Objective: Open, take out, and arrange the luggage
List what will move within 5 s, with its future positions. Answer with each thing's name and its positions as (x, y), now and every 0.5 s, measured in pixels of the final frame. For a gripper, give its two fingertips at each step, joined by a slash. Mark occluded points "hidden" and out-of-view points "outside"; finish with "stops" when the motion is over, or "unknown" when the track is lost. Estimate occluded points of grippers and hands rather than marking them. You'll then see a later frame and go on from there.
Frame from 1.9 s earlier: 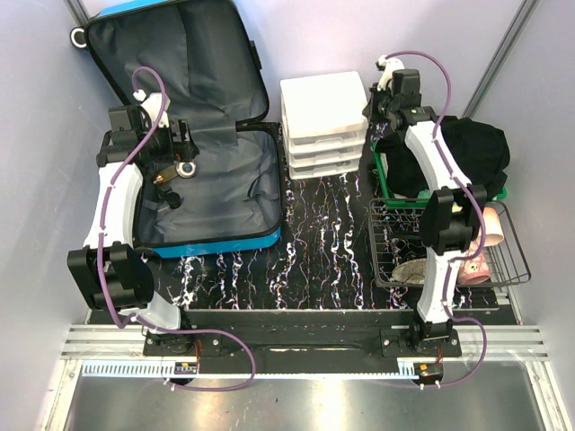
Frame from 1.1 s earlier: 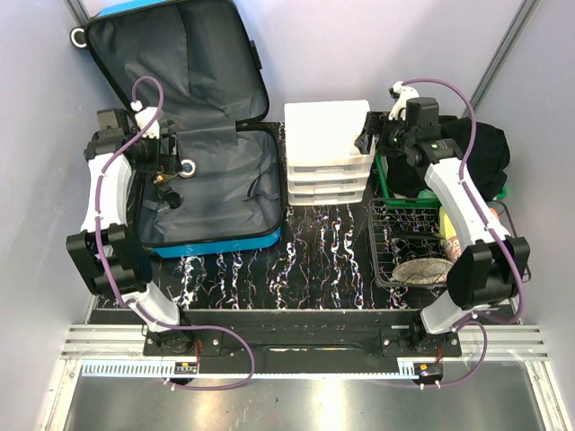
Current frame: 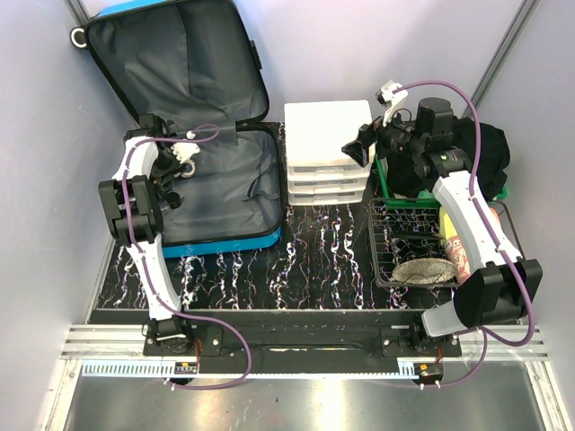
robot's left gripper: (157, 172)/(166, 185) (159, 170)/(164, 180) (156, 161)/(161, 170) (175, 160)/(178, 172) (246, 188)/(240, 200) (266, 194)/(258, 204) (270, 193)/(262, 202) (238, 169)/(230, 204) (160, 148)/(176, 168) (158, 187)/(171, 199) (160, 205)/(170, 213)
robot's right gripper: (343, 148)/(364, 130) (342, 149)/(362, 131) (338, 151)/(355, 132) (320, 159)/(331, 141) (291, 175)/(290, 162) (277, 204)/(273, 190) (270, 219)/(267, 211) (276, 204)/(275, 199) (302, 160)/(304, 154) (307, 166)/(310, 159) (307, 165)/(310, 159)

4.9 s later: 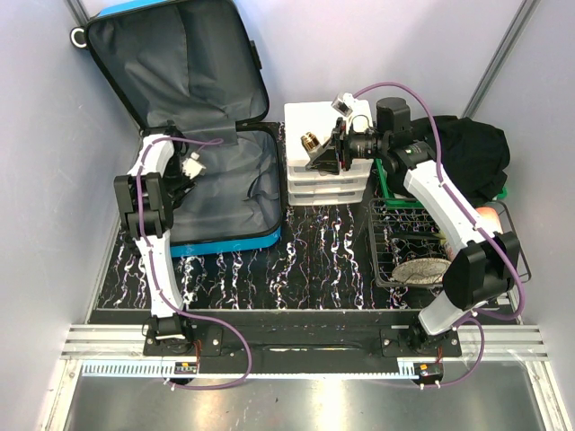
cosmetic bottle with gold pump: (314, 148) (315, 150) (314, 142) (298, 102) (278, 104) (278, 104) (278, 104) (277, 106) (280, 100) (284, 119) (285, 138)
clear bottle cap: hidden hidden hidden (225, 73) (263, 57) (269, 68) (271, 74) (272, 79) (277, 76) (277, 99) (275, 119)
robot's left gripper: (160, 203)/(170, 212) (163, 210)/(170, 216) (175, 158)/(184, 162) (220, 63)/(229, 68) (268, 58)/(273, 63) (272, 71)/(276, 76) (276, 71)/(280, 77) (273, 77)/(278, 82) (262, 87)/(273, 102) (216, 66)/(242, 87) (233, 65)/(255, 104)
robot's right gripper: (307, 165)/(310, 159) (308, 166)/(312, 160) (307, 157)/(311, 150) (281, 119)/(284, 112) (264, 116)/(267, 109) (263, 115)/(267, 107) (262, 116)/(265, 108) (262, 118)/(266, 110) (265, 113)/(269, 104) (274, 132)/(278, 121) (277, 157)/(279, 148)

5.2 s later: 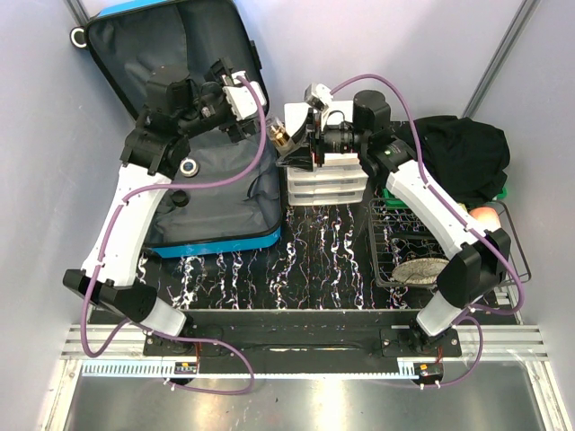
cosmetic bottle with gold pump: (285, 145) (283, 146) (281, 147) (292, 133) (305, 118) (303, 120) (302, 121) (309, 119) (319, 112) (329, 106) (334, 103)
clear bottle cap: (274, 127) (270, 130) (267, 133) (282, 117) (299, 99) (298, 97) (297, 96) (304, 94) (315, 90) (326, 85) (332, 85)
robot's left gripper: (241, 74)/(260, 113) (247, 68)/(265, 108) (259, 78)/(274, 117) (231, 62)/(257, 89) (287, 78)/(297, 93) (302, 88)/(305, 94) (300, 86)/(304, 92) (302, 88)/(305, 94) (302, 77)/(307, 83) (316, 67)/(323, 73) (330, 74)/(337, 81)
robot's right gripper: (277, 160)/(278, 151) (276, 164)/(278, 156) (274, 165)/(275, 158) (295, 137)/(299, 128) (292, 132)/(296, 121) (291, 133)/(293, 124) (290, 130)/(289, 123) (292, 133)/(291, 126) (310, 116)/(322, 95) (342, 109)/(364, 94) (351, 109)/(375, 95)

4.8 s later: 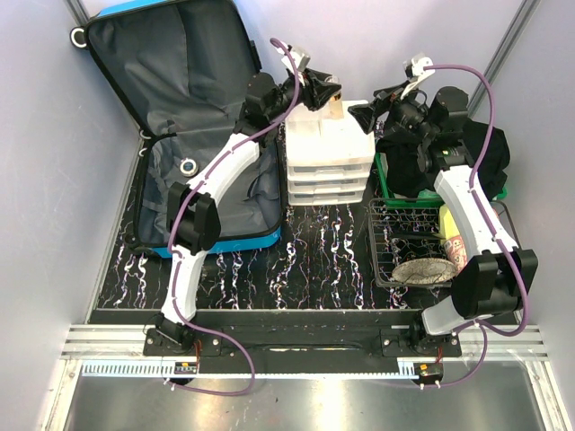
clear bottle cap: (332, 84) (331, 86) (336, 90) (340, 94) (336, 94) (332, 94) stops
round jar with navy lid: (189, 168) (189, 168) (189, 168) (189, 168) (189, 168) (189, 168) (189, 168) (189, 168) (195, 167) (236, 128) (276, 127)
robot's left gripper: (330, 75)/(338, 82) (328, 75)/(336, 82) (326, 75)/(339, 88) (297, 51)/(322, 71) (164, 107)/(193, 114) (168, 161)/(194, 162) (179, 155)/(204, 156) (177, 164)/(202, 166) (183, 165)/(200, 167) (232, 113)/(243, 115) (285, 120)/(281, 121)
robot's right gripper: (351, 107)/(375, 93) (352, 110)/(376, 96) (352, 110)/(376, 96) (351, 108)/(374, 96) (339, 122)/(356, 110) (339, 126)/(356, 117) (343, 134)/(362, 124) (344, 130)/(364, 120) (344, 129)/(364, 118) (342, 126)/(361, 114) (338, 128)/(354, 105)

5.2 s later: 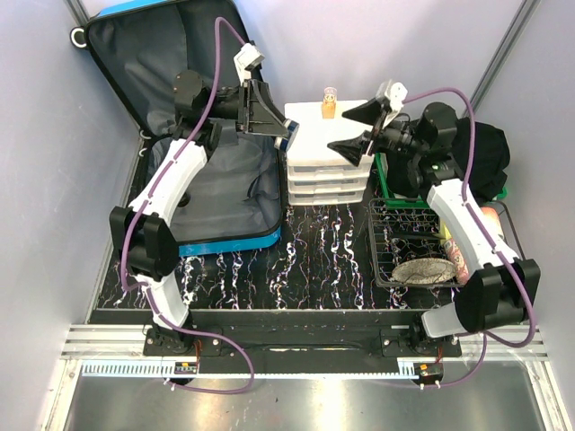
round jar with navy lid: (287, 136) (295, 137) (301, 139) (304, 141) (304, 146) (304, 142) (303, 137) (302, 131) (305, 129) stops
robot's left gripper: (294, 128)/(289, 130) (306, 134)/(300, 136) (309, 132)/(303, 134) (312, 133)/(306, 135) (298, 117)/(295, 119) (241, 101)/(261, 112) (238, 115)/(259, 126) (230, 117)/(252, 126) (213, 116)/(235, 120) (181, 131)/(207, 129) (161, 177)/(187, 178)
robot's right gripper: (328, 143)/(342, 114) (292, 166)/(305, 127) (294, 153)/(316, 118) (296, 150)/(311, 126) (299, 157)/(310, 131) (305, 142)/(313, 117) (302, 147)/(309, 127) (298, 140)/(305, 121) (298, 137)/(305, 118) (293, 126)/(306, 99) (283, 136)/(295, 108)

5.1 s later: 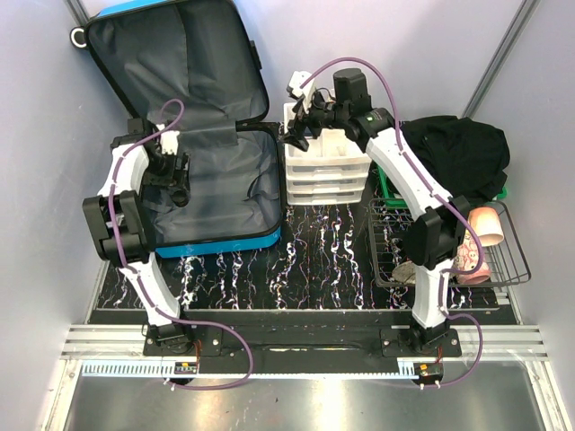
small round black jar: (180, 198) (180, 198) (182, 198) (191, 198) (212, 179) (247, 157) (293, 202) (310, 219) (317, 225) stops
robot's left gripper: (166, 188)/(188, 190) (170, 199)/(189, 201) (174, 195)/(188, 198) (182, 195)/(193, 198) (207, 176)/(217, 181) (243, 142)/(252, 150) (296, 198)/(300, 210) (320, 224)/(323, 236) (317, 218)/(322, 237) (313, 190)/(322, 216) (228, 128)/(249, 142)
robot's right gripper: (281, 140)/(292, 112) (281, 151)/(292, 125) (282, 151)/(293, 125) (284, 152)/(295, 126) (286, 159)/(297, 133) (288, 165)/(299, 137) (358, 159)/(379, 136) (367, 191)/(391, 172) (371, 193)/(396, 173) (370, 191)/(390, 169) (325, 212)/(336, 191)

